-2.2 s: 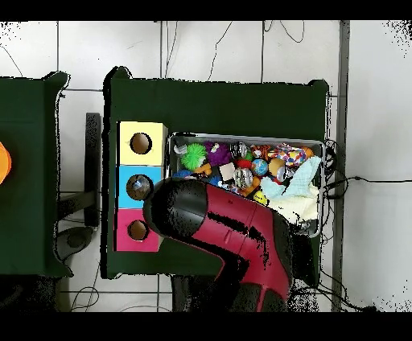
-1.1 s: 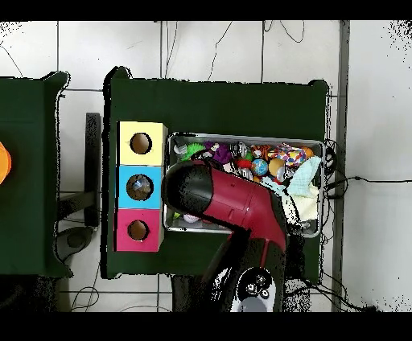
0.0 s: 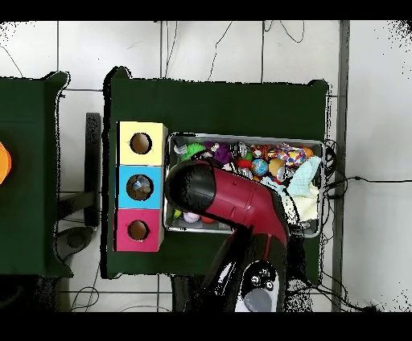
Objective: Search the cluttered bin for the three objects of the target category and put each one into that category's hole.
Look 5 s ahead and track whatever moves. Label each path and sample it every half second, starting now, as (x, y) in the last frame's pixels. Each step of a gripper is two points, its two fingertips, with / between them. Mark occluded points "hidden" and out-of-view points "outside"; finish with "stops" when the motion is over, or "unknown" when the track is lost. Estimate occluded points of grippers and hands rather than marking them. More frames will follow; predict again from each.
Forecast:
gripper: (215, 159)/(224, 170) (208, 163)/(217, 174) (202, 165)/(210, 175) (190, 161)/(199, 171) (183, 154)/(191, 164) (186, 150)/(194, 160) (186, 154)/(194, 163) (181, 159)/(189, 168) (177, 165)/(184, 174) (177, 165)/(184, 175) (175, 171)/(182, 181)

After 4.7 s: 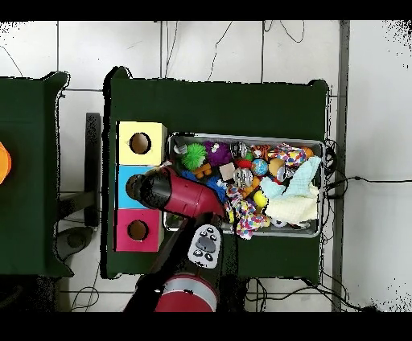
gripper: (176, 166)/(184, 176) (175, 174)/(182, 184) (180, 174)/(187, 184) (191, 174)/(198, 185) (198, 179)/(204, 189) (198, 180)/(205, 190) (195, 179)/(202, 189) (190, 179)/(197, 189) (190, 178)/(197, 187) (194, 178)/(196, 181) (197, 179)/(197, 179)

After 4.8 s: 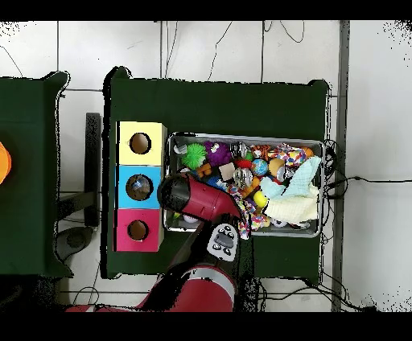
blue spiky ball: (187, 183) (186, 183) hidden hidden hidden (262, 199) (271, 202) (238, 197) (250, 199) (249, 199) hidden
gripper: (197, 179)/(197, 179) (196, 178)/(196, 178) (190, 182)/(190, 182) (195, 186)/(195, 186) (218, 191)/(218, 191) (266, 196)/(266, 196) (293, 202)/(293, 204) (285, 193)/(292, 206) (280, 191)/(288, 204) (267, 188)/(276, 200) (242, 180)/(251, 191)

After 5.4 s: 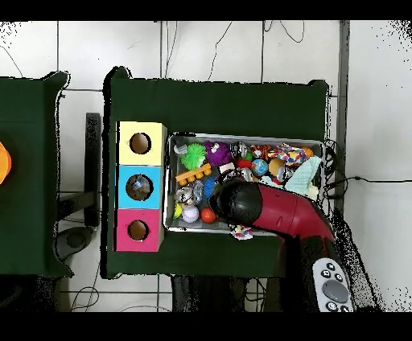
gripper: (234, 178)/(243, 188) (222, 179)/(231, 188) (200, 179)/(210, 187) (200, 175)/(210, 184) (205, 175)/(214, 184) (198, 176)/(207, 184) (200, 175)/(210, 182) (218, 177)/(226, 185) (215, 181)/(224, 189) (212, 184)/(221, 192) (203, 192)/(212, 200)

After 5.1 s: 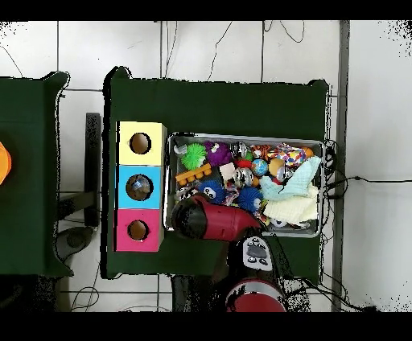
gripper: (201, 192)/(210, 200) (198, 192)/(207, 200) (198, 193)/(207, 201) (194, 191)/(203, 199) (189, 187)/(198, 195) (191, 188)/(200, 196) (193, 185)/(202, 193) (196, 182)/(204, 190) (201, 182)/(204, 185) stops

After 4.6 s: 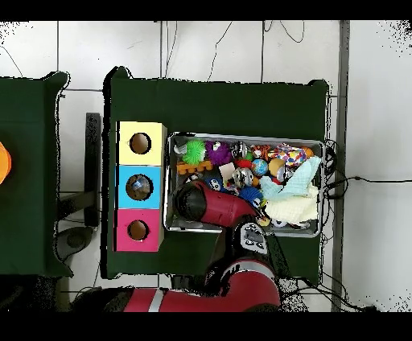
gripper: (204, 183)/(204, 183) (201, 186)/(201, 186) (199, 182)/(199, 182) (205, 183)/(211, 191) (205, 185)/(213, 195) (202, 185)/(210, 194) (197, 183)/(206, 192) (194, 176)/(203, 185) (197, 173)/(205, 181) (200, 168)/(209, 176) (200, 167)/(209, 175)

